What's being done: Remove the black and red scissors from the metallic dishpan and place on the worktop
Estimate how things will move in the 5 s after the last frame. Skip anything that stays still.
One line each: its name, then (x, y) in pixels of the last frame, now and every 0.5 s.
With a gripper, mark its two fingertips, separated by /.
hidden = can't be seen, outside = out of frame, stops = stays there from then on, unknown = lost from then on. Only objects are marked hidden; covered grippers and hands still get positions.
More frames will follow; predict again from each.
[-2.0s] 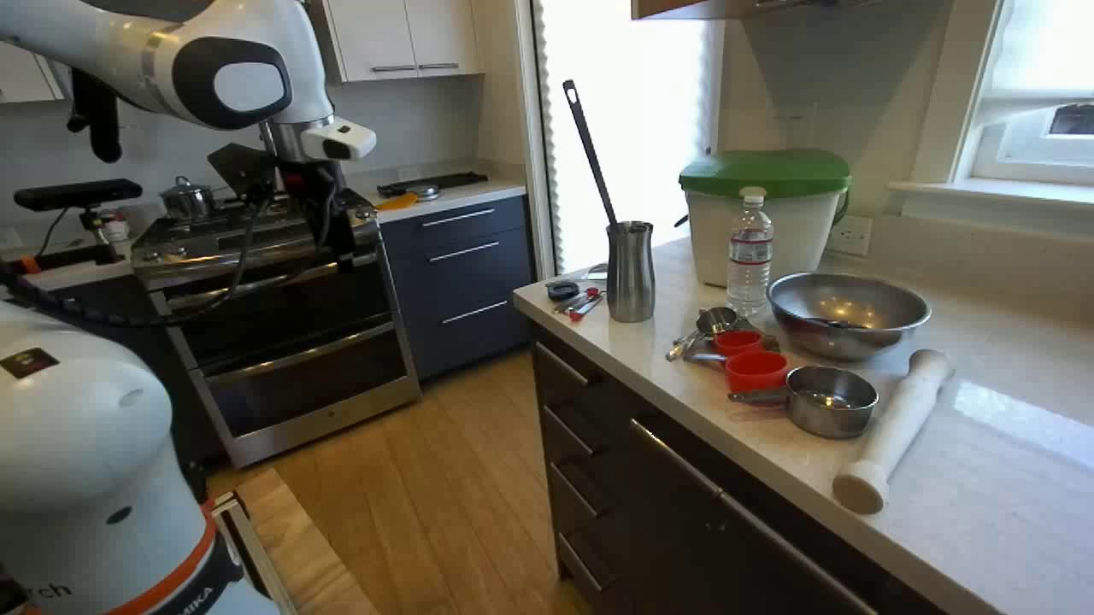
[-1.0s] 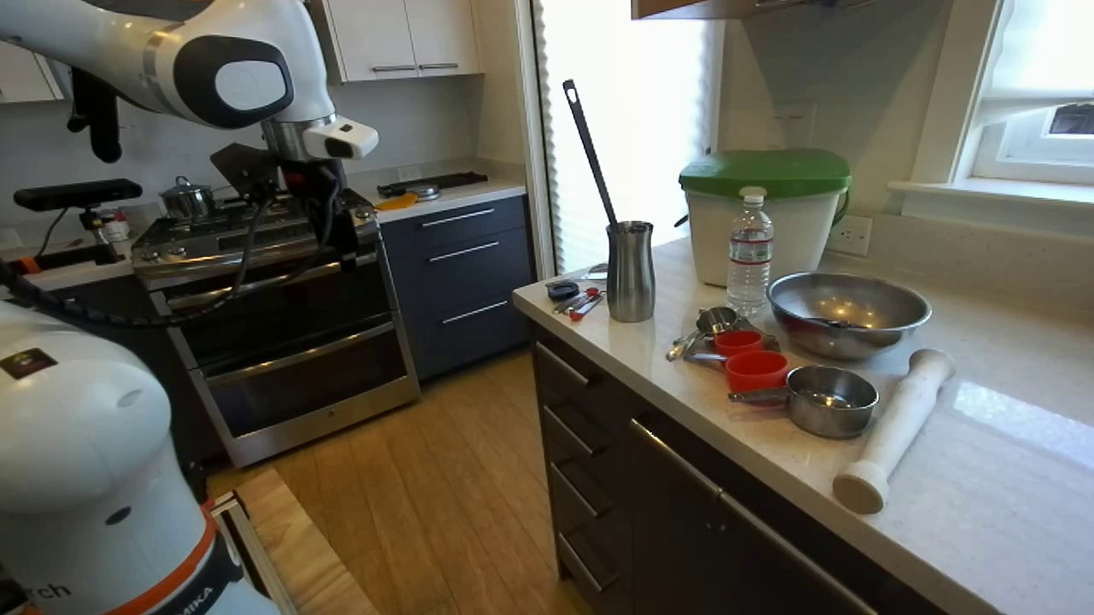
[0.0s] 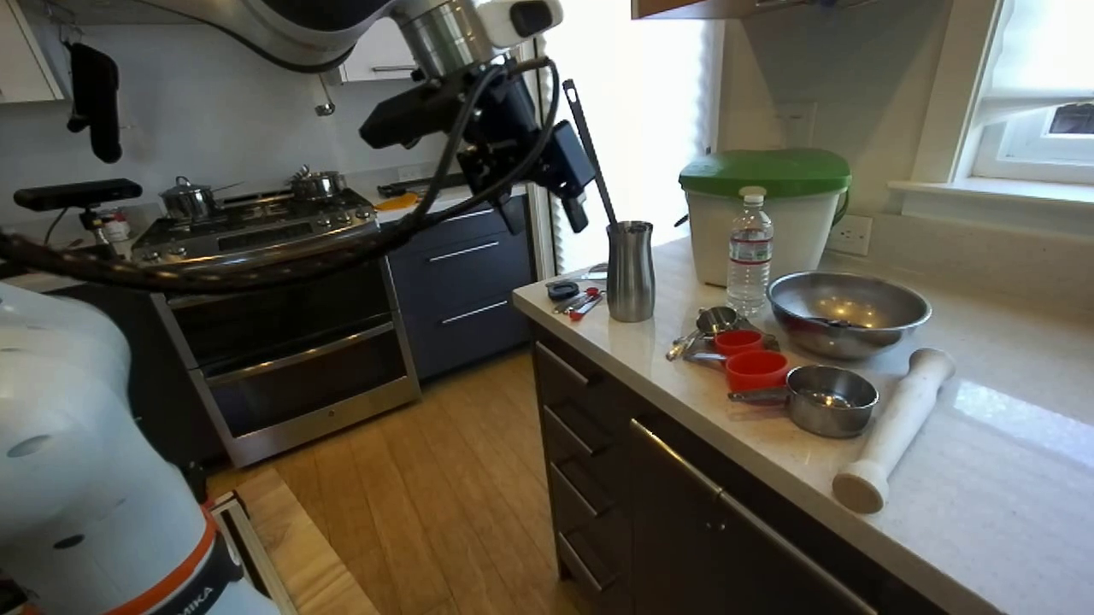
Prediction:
gripper: (584, 230)/(525, 234) (619, 218)/(555, 224) (627, 207)/(565, 209) (715, 224)/(656, 202) (764, 283)/(724, 230) (777, 330)/(762, 262) (782, 328)/(767, 260) (793, 350)/(789, 279) (818, 357)/(830, 284) (833, 332)/(845, 272) (834, 324)/(840, 291)

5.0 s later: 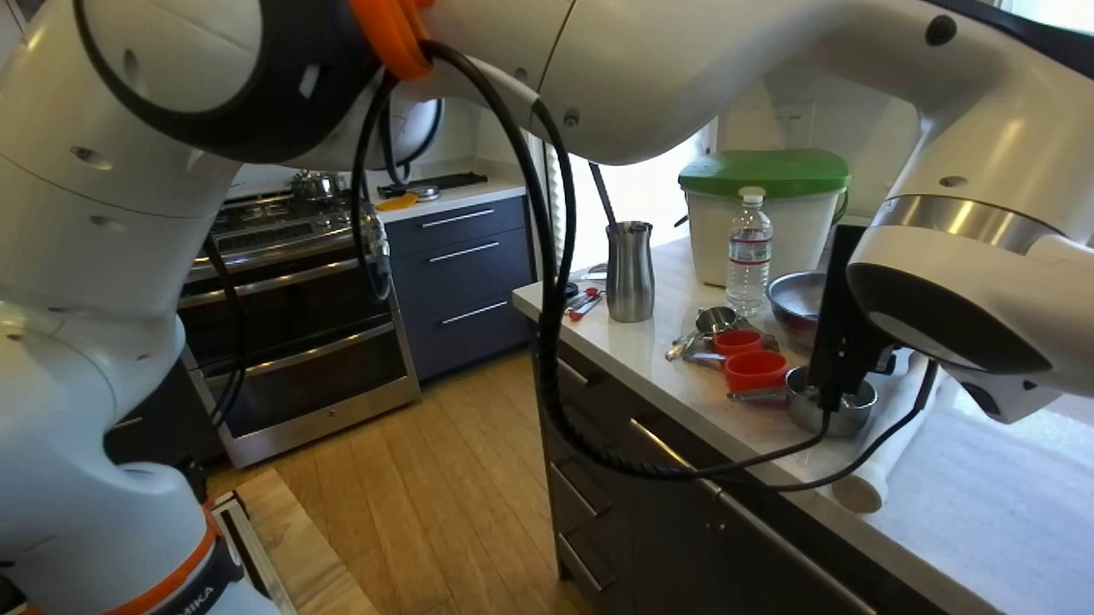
gripper: (834, 324)/(840, 291) (838, 314)/(838, 309) (843, 309)/(844, 305) (875, 282)/(876, 277) (960, 278)/(962, 273) (1018, 317)/(1019, 311) (1025, 350)/(1026, 345) (1016, 379)/(1016, 372) (1022, 418)/(1024, 360) (1013, 446)/(1019, 363) (1024, 453)/(1024, 369)

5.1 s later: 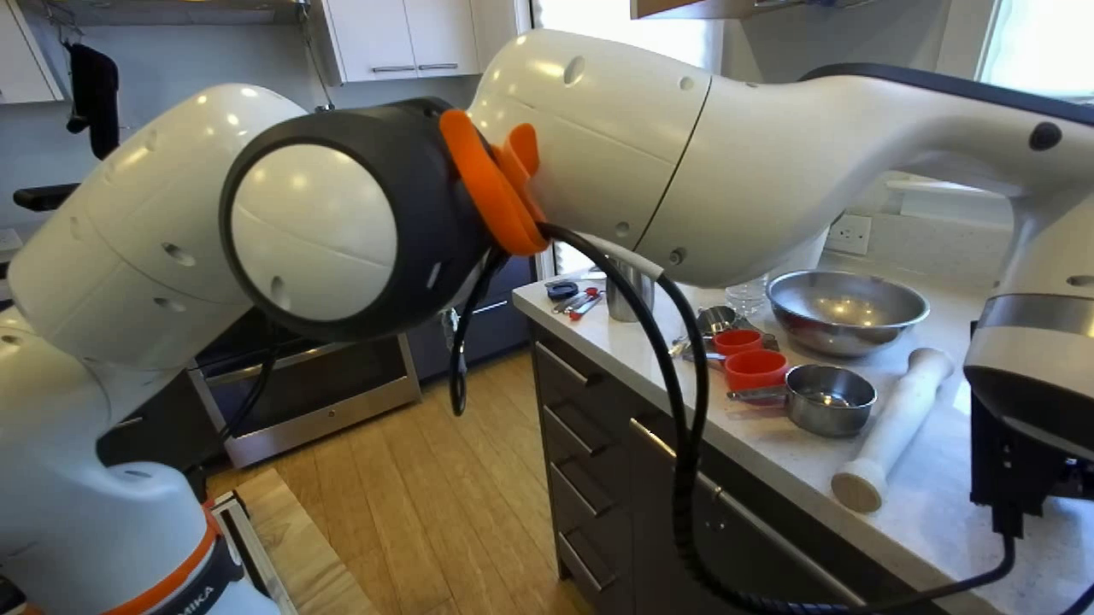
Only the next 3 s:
gripper: (1034, 459)/(1032, 373) outside/(1072, 390) outside/(1047, 314) (1006, 296)/(907, 239) (906, 263)/(821, 229) (919, 262)/(832, 227) (919, 261)/(831, 227)

